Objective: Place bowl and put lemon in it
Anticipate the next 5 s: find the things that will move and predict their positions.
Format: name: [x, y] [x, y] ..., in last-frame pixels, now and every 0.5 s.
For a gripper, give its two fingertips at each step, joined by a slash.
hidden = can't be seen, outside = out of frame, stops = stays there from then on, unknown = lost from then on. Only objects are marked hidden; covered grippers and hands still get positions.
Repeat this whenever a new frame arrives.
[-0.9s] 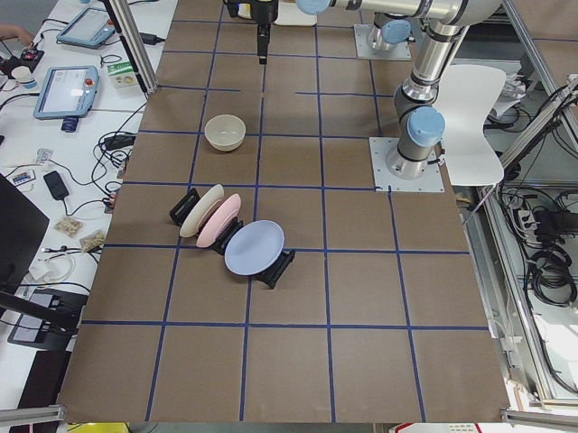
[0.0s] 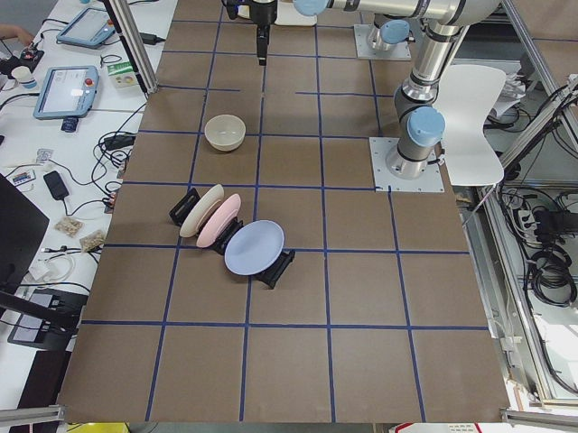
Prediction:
cream bowl: [225, 133] [225, 133] [225, 133] [225, 133] [225, 133] [227, 120] [230, 101] [244, 87] [252, 80] stops
yellow lemon: hidden hidden [253, 6] [253, 6] [253, 6] [252, 5] [252, 3] hidden hidden [237, 27] [240, 61]
left black gripper: [262, 66]/[262, 60] [243, 94]/[241, 89] [225, 122]/[220, 117] [218, 140]/[212, 135] [220, 150]/[214, 145] [223, 139]/[219, 135] [227, 118]/[225, 114] [243, 102]/[241, 99] [251, 94]/[250, 90] [248, 96]/[248, 91] [248, 88]/[247, 82]
right black gripper: outside outside outside outside [249, 8]/[256, 4] [249, 7]/[256, 3] [249, 5]/[256, 1] outside outside [235, 30]/[240, 24] [240, 64]/[243, 57]

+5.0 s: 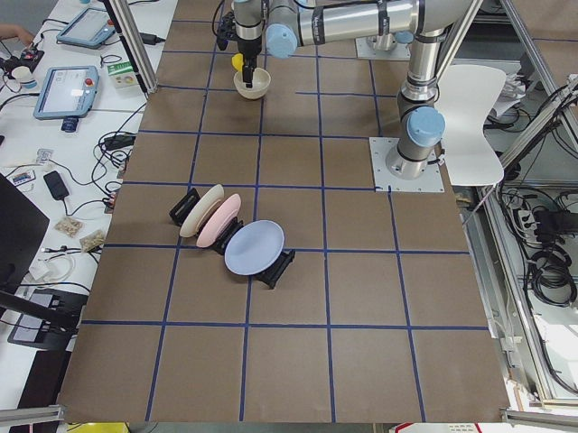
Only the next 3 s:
yellow lemon: [240, 62] [245, 71] [250, 81] [252, 85] stops
left black gripper: [248, 88]/[247, 82] [251, 88]/[250, 82] [254, 88]/[253, 81] [258, 84]/[258, 78] [263, 77]/[263, 72] stops
right black gripper: [240, 65]/[243, 59] [251, 70]/[251, 63] [261, 75]/[260, 68] outside outside outside outside

